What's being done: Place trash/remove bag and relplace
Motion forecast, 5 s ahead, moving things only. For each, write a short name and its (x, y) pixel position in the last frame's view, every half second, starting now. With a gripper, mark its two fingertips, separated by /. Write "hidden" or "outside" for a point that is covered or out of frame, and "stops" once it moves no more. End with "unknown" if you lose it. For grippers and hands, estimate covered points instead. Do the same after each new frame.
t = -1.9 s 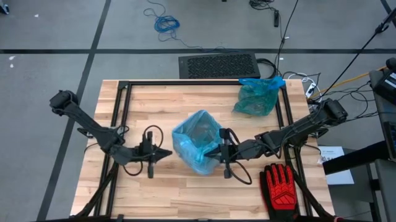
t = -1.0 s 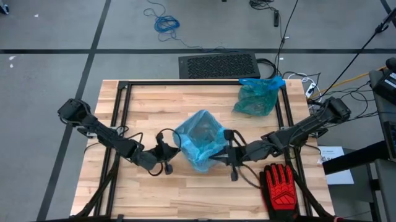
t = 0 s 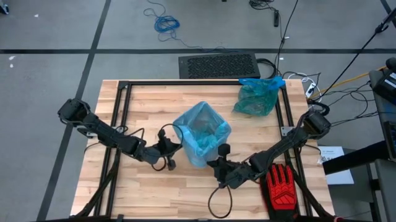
small white trash bin: (202, 135) (202, 134) (205, 133) stops
robot's left gripper: (184, 146)/(184, 146) (181, 161)/(181, 161) (188, 143)/(188, 143) (188, 146)/(188, 146) (188, 145)/(188, 145) (188, 145)/(188, 145) (187, 146)/(187, 146) (190, 141)/(190, 141) stops
robot's right gripper: (207, 163)/(207, 163) (210, 167)/(210, 167) (209, 167)/(209, 167) (205, 162)/(205, 162) (202, 124)/(202, 124) (201, 127)/(201, 127) (202, 130)/(202, 130) (201, 130)/(201, 130) (204, 132)/(204, 132) (204, 135)/(204, 135) (203, 136)/(203, 136)

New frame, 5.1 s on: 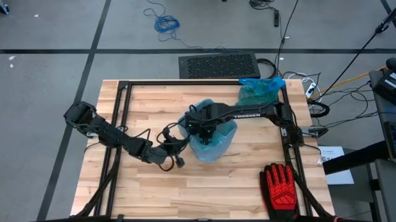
robot's right gripper: (203, 136)/(203, 136) (205, 136)/(205, 136) (205, 135)/(205, 135) (203, 132)/(203, 132) (203, 128)/(203, 128) (202, 120)/(202, 120) (200, 116)/(200, 116) (206, 129)/(206, 129) (212, 164)/(212, 164) (210, 156)/(210, 156) (211, 155)/(211, 155)

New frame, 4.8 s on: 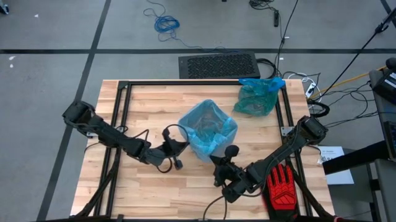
robot's left gripper: (190, 144)/(190, 144) (190, 158)/(190, 158) (197, 153)/(197, 153) (199, 151)/(199, 151) (198, 152)/(198, 152) (187, 152)/(187, 152) (182, 141)/(182, 141) (186, 132)/(186, 132) (186, 135)/(186, 135) (189, 140)/(189, 140) (179, 141)/(179, 141)
robot's right gripper: (211, 156)/(211, 156) (210, 154)/(210, 154) (208, 155)/(208, 155) (207, 163)/(207, 163) (222, 149)/(222, 149) (248, 120)/(248, 120) (234, 126)/(234, 126) (223, 141)/(223, 141) (228, 142)/(228, 142) (227, 135)/(227, 135) (241, 133)/(241, 133)

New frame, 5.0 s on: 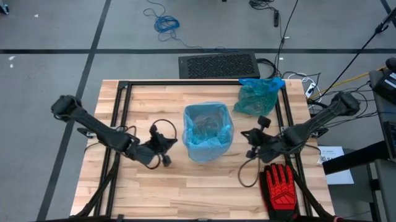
robot's left gripper: (179, 141)/(179, 141) (171, 135)/(171, 135) (173, 115)/(173, 115) (163, 116)/(163, 116) (159, 110)/(159, 110) (161, 119)/(161, 119) stops
robot's right gripper: (241, 133)/(241, 133) (251, 132)/(251, 132) (251, 120)/(251, 120) (250, 118)/(250, 118) (246, 116)/(246, 116) (248, 111)/(248, 111) stops

